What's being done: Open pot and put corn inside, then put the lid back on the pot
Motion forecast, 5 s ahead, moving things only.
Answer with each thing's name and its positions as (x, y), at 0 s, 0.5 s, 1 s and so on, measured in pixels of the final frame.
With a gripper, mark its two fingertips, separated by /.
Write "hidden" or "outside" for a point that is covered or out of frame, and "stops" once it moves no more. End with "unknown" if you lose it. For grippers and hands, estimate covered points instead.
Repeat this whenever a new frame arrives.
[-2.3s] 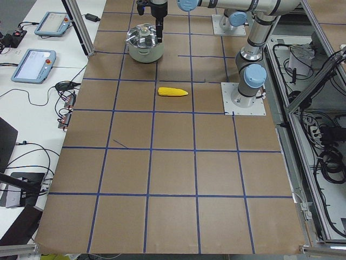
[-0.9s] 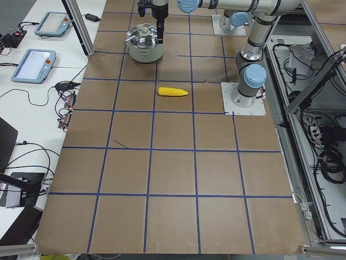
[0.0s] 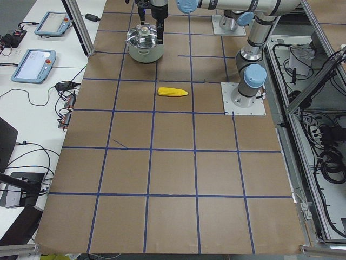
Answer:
glass pot lid: (144, 35) (144, 35) (144, 35) (144, 35) (144, 35) (144, 35) (144, 35) (143, 35) (142, 32) (140, 20) (138, 8)
robot's left gripper: (161, 44)/(161, 33) (162, 49)/(163, 38) (164, 66)/(165, 55) (166, 75)/(167, 64) (166, 79)/(167, 67) (167, 80)/(168, 69) (167, 84)/(168, 72) (167, 87)/(169, 75) (170, 88)/(171, 77) (168, 93)/(169, 83) (168, 97)/(169, 87)
robot's right gripper: (143, 26)/(143, 18) (143, 31)/(143, 23) (144, 33)/(144, 26) (144, 34)/(144, 27) (144, 34)/(143, 28) (144, 37)/(144, 31) (144, 38)/(144, 33) (144, 37)/(143, 32) (143, 36)/(142, 31) (141, 30)/(140, 26) (139, 13)/(138, 8)

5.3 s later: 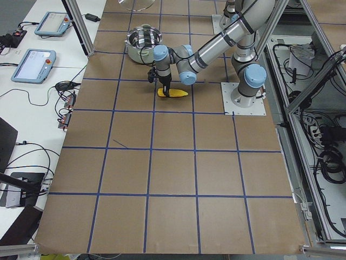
yellow corn cob: (172, 93) (165, 79) (154, 56) (149, 45) (147, 41) (144, 36) (143, 45) stops
glass pot lid: (136, 1) hidden hidden hidden hidden hidden hidden hidden (135, 4) (138, 17) (141, 29)
robot's left gripper: (168, 97)/(169, 90) (162, 84)/(162, 81) (151, 59)/(151, 56) (143, 41)/(143, 38) (139, 38)/(139, 35) (141, 40)/(141, 35) (141, 39)/(142, 29) (140, 38)/(142, 28) (149, 45)/(151, 34) (155, 46)/(156, 35) (155, 47)/(157, 36)
robot's right gripper: outside outside outside outside outside outside outside outside (136, 11)/(136, 7) (140, 28)/(140, 23) (143, 33)/(143, 29)

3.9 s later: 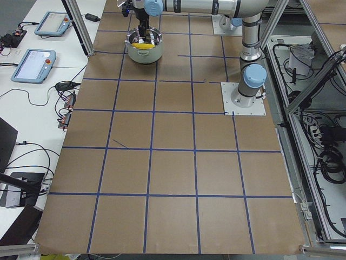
glass pot lid: (134, 2) (137, 14) (141, 26) (143, 34) stops
robot's left gripper: (147, 43)/(149, 32) (154, 46)/(156, 36) stops
robot's right gripper: (135, 6)/(135, 1) (139, 25)/(139, 21) (142, 33)/(143, 28) (143, 34)/(144, 30) (144, 35)/(144, 30) (144, 36)/(144, 31) (144, 36)/(145, 31) (143, 35)/(144, 27) (135, 14)/(136, 6) outside outside

